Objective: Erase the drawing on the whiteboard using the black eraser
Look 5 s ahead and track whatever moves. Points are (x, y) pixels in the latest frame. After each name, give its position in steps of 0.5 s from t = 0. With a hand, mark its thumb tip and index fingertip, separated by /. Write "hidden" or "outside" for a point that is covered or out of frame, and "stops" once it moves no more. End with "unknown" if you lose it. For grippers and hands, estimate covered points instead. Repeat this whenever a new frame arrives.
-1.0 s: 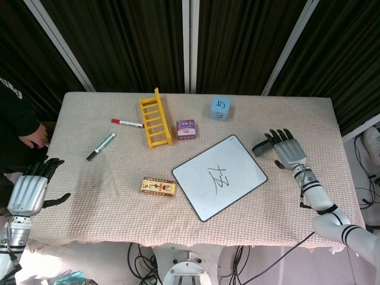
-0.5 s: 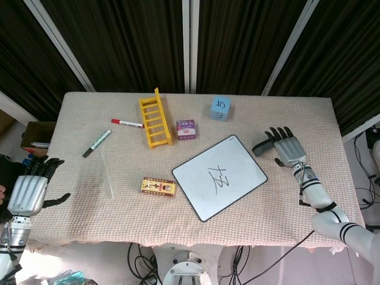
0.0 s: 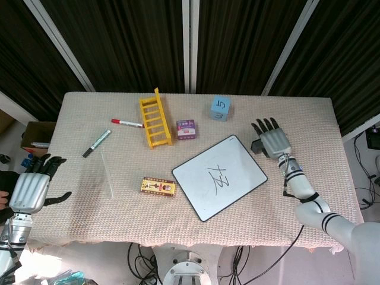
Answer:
black eraser: (265, 144) (261, 137) (260, 136) (260, 136) (260, 136) (261, 133) (254, 133) (229, 180) (228, 194) (222, 190) (215, 175)
left robot hand: (71, 193)/(66, 160) (66, 194)/(61, 161) (65, 194)/(62, 161) (63, 195)/(61, 162) (64, 194)/(61, 161) (65, 194)/(62, 162) (66, 195)/(64, 162) (64, 197)/(61, 163) (62, 197)/(59, 164) stops
right robot hand: (263, 151)/(252, 124) (255, 144)/(243, 115) (263, 148)/(251, 121) (262, 147)/(251, 121) (260, 146)/(249, 123) (259, 142)/(252, 125) (252, 143)/(245, 126) (232, 187)/(218, 174) (231, 202)/(216, 191) (225, 197)/(210, 188) (217, 184)/(203, 174)
human hand: (8, 194)/(7, 201) (4, 170)/(10, 170) (10, 152)/(16, 151) (15, 163)/(22, 158) outside (17, 172)/(30, 168) (27, 158)/(37, 159) (24, 159)/(35, 160) (20, 154)/(29, 155) (5, 155)/(7, 161) outside

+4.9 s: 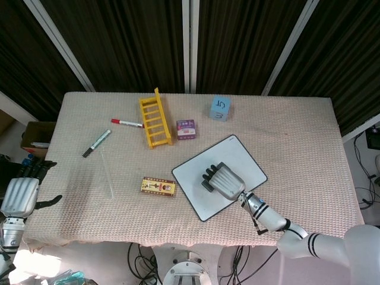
black eraser: (214, 177) (216, 166) (221, 167) (231, 186) (233, 195) (228, 186) (223, 176) (214, 165) (236, 149) (286, 153) (283, 160)
left robot hand: (61, 196)/(56, 163) (62, 196)/(57, 164) (66, 197)/(62, 165) (71, 199)/(69, 167) (71, 199)/(68, 166) (67, 199)/(65, 166) (65, 198)/(62, 165) (65, 198)/(61, 165) (67, 198)/(64, 166) stops
right robot hand: (217, 186)/(203, 176) (217, 176)/(205, 164) (223, 177)/(210, 164) (232, 195)/(219, 183) (234, 203)/(221, 192) (229, 195)/(216, 183) (224, 185)/(211, 172) (215, 173)/(203, 160) (234, 158)/(226, 144) (282, 163)/(277, 145) (282, 172)/(273, 143)

